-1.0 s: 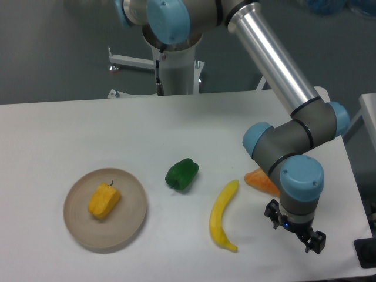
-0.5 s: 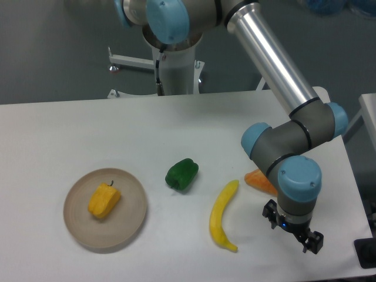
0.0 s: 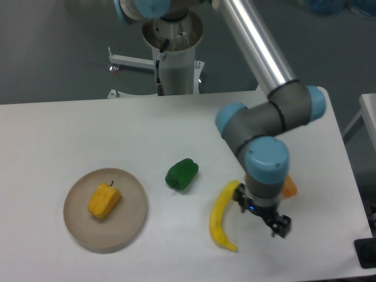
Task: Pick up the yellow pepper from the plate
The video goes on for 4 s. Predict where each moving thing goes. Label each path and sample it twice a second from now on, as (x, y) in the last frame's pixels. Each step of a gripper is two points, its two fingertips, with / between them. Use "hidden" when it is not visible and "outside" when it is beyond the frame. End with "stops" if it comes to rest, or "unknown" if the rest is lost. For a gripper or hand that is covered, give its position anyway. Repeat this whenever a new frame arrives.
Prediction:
yellow pepper: (105, 200) (105, 200) (105, 200) (105, 200) (105, 200) (103, 201) (104, 202) (146, 199) (199, 194)
gripper: (277, 234)/(249, 212) (207, 212)/(178, 197) (147, 200)/(116, 186) (125, 196)/(97, 182) (119, 196)/(92, 180) (114, 196)/(98, 186) (111, 197)/(99, 190) (148, 195)/(136, 188) (212, 190)/(199, 182)

